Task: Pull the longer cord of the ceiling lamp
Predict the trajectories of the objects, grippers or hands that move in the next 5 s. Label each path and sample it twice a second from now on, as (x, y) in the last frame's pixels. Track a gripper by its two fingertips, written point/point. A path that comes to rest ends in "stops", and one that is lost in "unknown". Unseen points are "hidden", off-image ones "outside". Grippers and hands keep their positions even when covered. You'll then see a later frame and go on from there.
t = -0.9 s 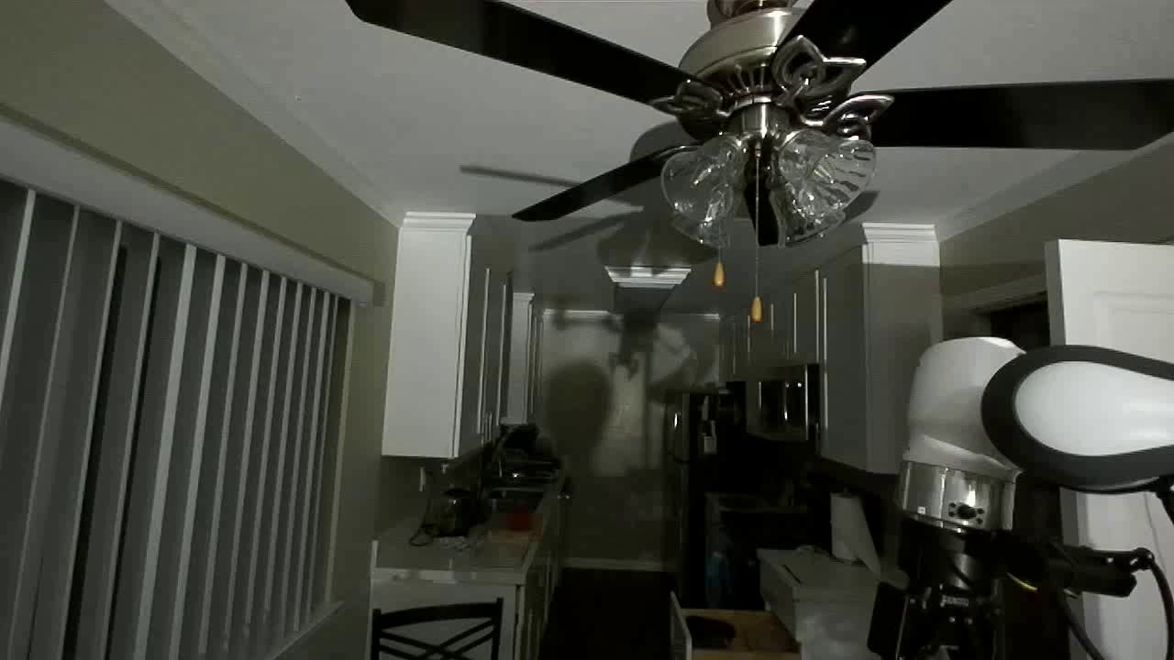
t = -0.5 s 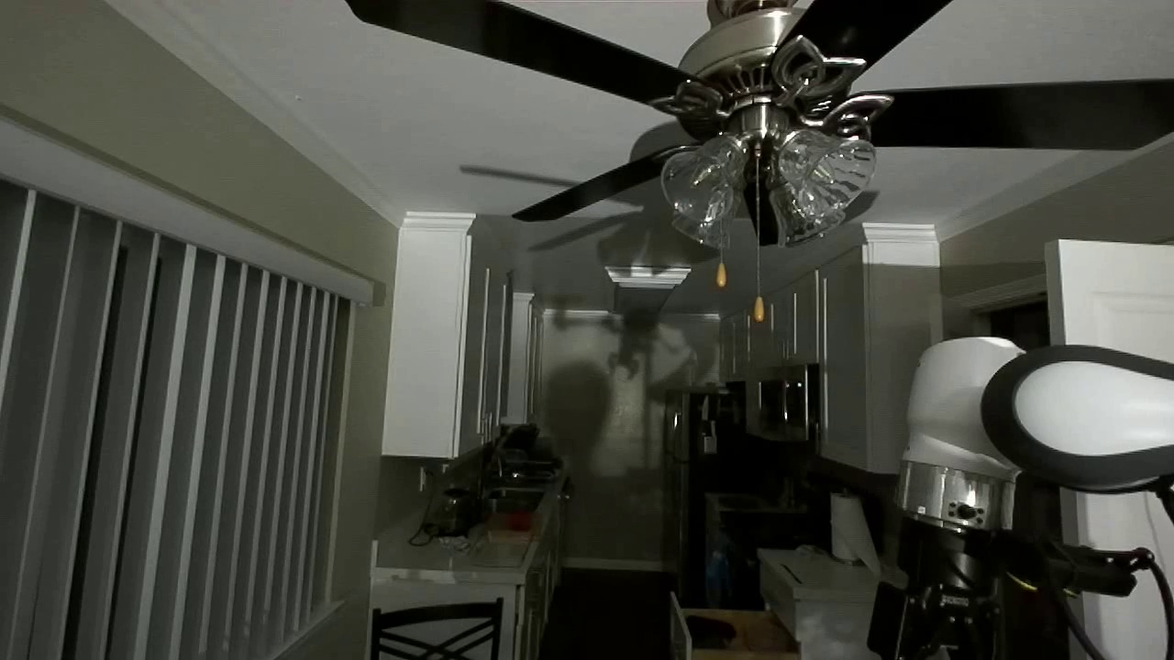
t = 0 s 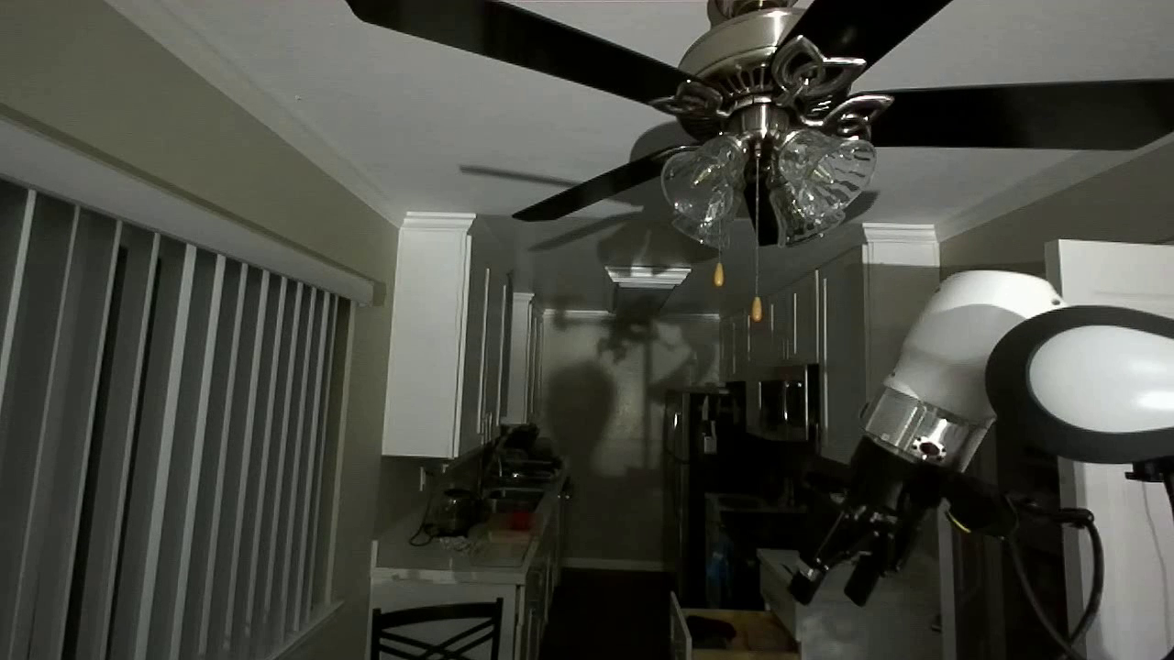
robot gripper: (798, 598)/(855, 601) (712, 443)/(741, 459) (740, 355)/(795, 360) (744, 347)/(800, 353) (755, 325)/(813, 329) (743, 320)/(798, 322) (731, 313)/(782, 316) (731, 306)/(779, 309) (738, 305)/(780, 307) (740, 302)/(765, 303) (736, 307)/(749, 309)

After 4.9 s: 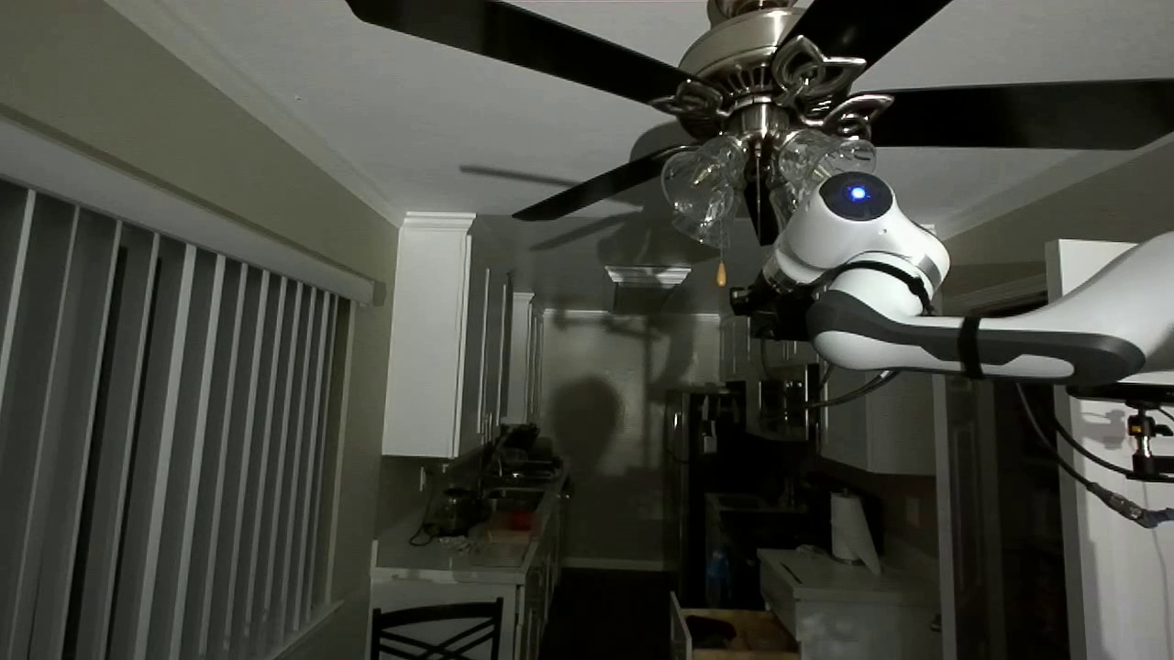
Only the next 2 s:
robot gripper: (737, 306)/(750, 308) (733, 310)/(746, 312) (727, 318)/(753, 320) (721, 329)/(765, 331) (723, 374)/(770, 376)

